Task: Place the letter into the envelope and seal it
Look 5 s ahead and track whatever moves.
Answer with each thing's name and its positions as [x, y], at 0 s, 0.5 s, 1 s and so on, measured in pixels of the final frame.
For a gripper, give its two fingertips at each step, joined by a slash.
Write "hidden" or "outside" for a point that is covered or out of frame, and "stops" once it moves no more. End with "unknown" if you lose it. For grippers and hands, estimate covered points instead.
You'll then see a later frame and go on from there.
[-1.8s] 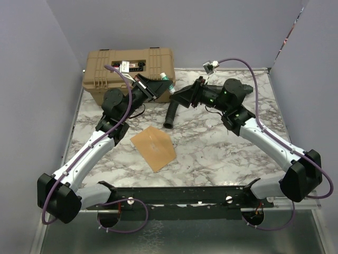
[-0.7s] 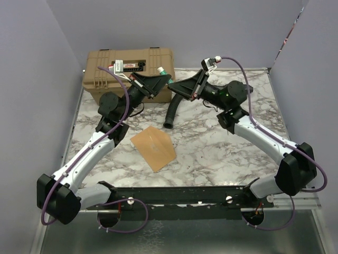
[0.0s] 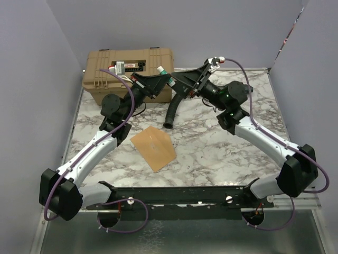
robot's right gripper: [172, 73]/[168, 81] [173, 84]/[182, 74] [168, 87]/[174, 79] [171, 82]/[171, 82] [171, 86]/[172, 86] [172, 86]/[172, 87] [180, 76]/[183, 71] [170, 87]/[178, 74] [168, 83]/[173, 77] [169, 82]/[170, 80] [171, 87]/[172, 87]

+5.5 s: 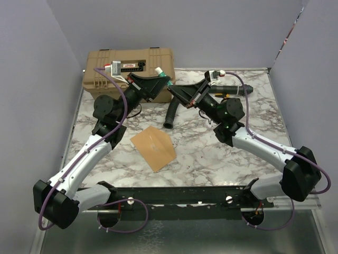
green and white glue stick: [164, 77] [163, 76] [162, 75] [160, 73] [157, 72] [158, 70] [163, 67] [174, 63] [177, 71] [173, 82] [172, 84]
robot's left gripper: [168, 76]/[168, 76] [166, 76]/[167, 76] [166, 74]/[166, 73] [163, 71]/[162, 70] [161, 70]/[160, 69] [160, 69]/[160, 68] [159, 68]/[159, 68] [156, 73]/[156, 66] [163, 78]/[163, 73] [166, 80]/[165, 78] [165, 80]/[165, 80]
robot's right gripper: [170, 85]/[170, 86] [179, 81]/[183, 75] [171, 79]/[180, 65] [163, 82]/[170, 70] [161, 78]/[165, 72] [160, 77]/[167, 67] [159, 75]/[162, 71] [177, 67]/[179, 66] [182, 78]/[183, 76] [178, 84]/[179, 83] [177, 86]/[178, 85]

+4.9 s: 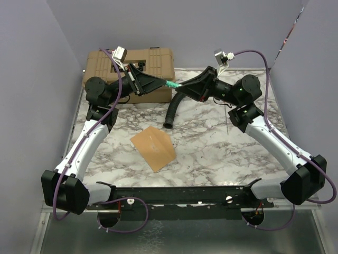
green and white glue stick: [172, 85] [174, 83] [175, 84] [174, 82] [173, 81] [173, 82] [173, 81] [174, 82] [178, 82] hidden hidden
robot's left gripper: [165, 80]/[165, 80] [166, 79]/[166, 79] [168, 80]/[168, 80] [167, 79]/[167, 79] [166, 78]/[166, 78] [166, 80]/[166, 80] [166, 80]/[166, 80] [168, 89]/[162, 79] [147, 112]/[154, 106] [139, 136]/[140, 135] [143, 140]/[143, 140]
robot's right gripper: [177, 86]/[178, 85] [177, 91]/[179, 79] [167, 89]/[170, 76] [168, 87]/[171, 73] [167, 84]/[169, 76] [167, 85]/[169, 76] [166, 83]/[167, 79] [167, 80]/[168, 76] [174, 98]/[176, 96] [158, 136]/[160, 134] [152, 140]/[154, 138]

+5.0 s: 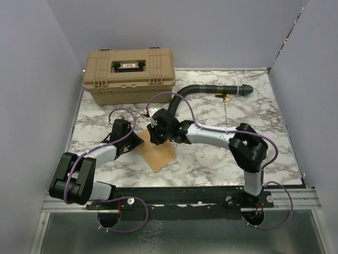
robot's right gripper: [152, 140]/[154, 138] [151, 143]/[153, 141] [154, 143]/[156, 141] [157, 146]/[159, 144] [152, 141]/[154, 139] [153, 148]/[155, 146] [155, 147]/[157, 145] [152, 144]/[154, 142] [157, 148]/[159, 146] [152, 141]/[155, 139] [156, 150]/[158, 148]

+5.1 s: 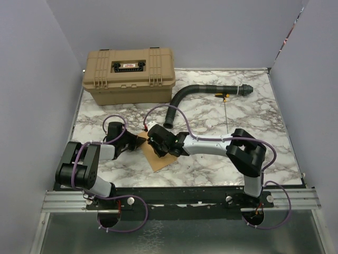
robot's left gripper: [145, 139]/[145, 139] [145, 139]/[145, 139] [145, 140]/[145, 140] [145, 139]/[145, 139] [145, 139]/[145, 139] [145, 139]/[145, 139] [145, 139]/[145, 139] [145, 139]/[145, 139] [145, 140]/[145, 140] [144, 139]/[144, 139] [148, 137]/[152, 133]
robot's right gripper: [156, 152]/[158, 150] [156, 147]/[158, 145] [156, 145]/[159, 143] [157, 150]/[159, 148] [153, 143]/[156, 141] [156, 150]/[158, 148] [152, 142]/[155, 140] [155, 152]/[157, 150] [155, 141]/[157, 140] [160, 126]/[162, 125] [183, 129]/[185, 129]

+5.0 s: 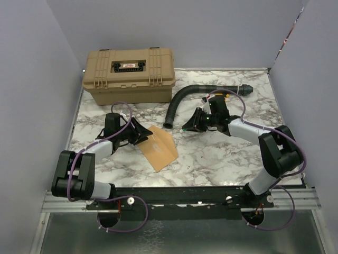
green and white glue stick: [186, 128] [185, 128] [183, 125] [178, 121] [178, 121] [178, 121] hidden hidden [178, 121] hidden hidden
robot's left gripper: [148, 137]/[152, 132] [148, 138]/[153, 133] [148, 139]/[153, 134] [149, 139]/[150, 138] [150, 144]/[150, 144] [150, 144]/[150, 144] [150, 145]/[150, 145] [150, 133]/[150, 133] [152, 136]/[152, 136] stops
robot's right gripper: [183, 128]/[185, 129] [180, 129]/[182, 131] [181, 129]/[186, 133] [183, 136]/[184, 137] [174, 140]/[174, 140] [165, 144]/[166, 144] [163, 147]/[163, 147] [160, 147]/[162, 146] [160, 147]/[162, 146] [159, 140]/[160, 140] [156, 139]/[156, 139]

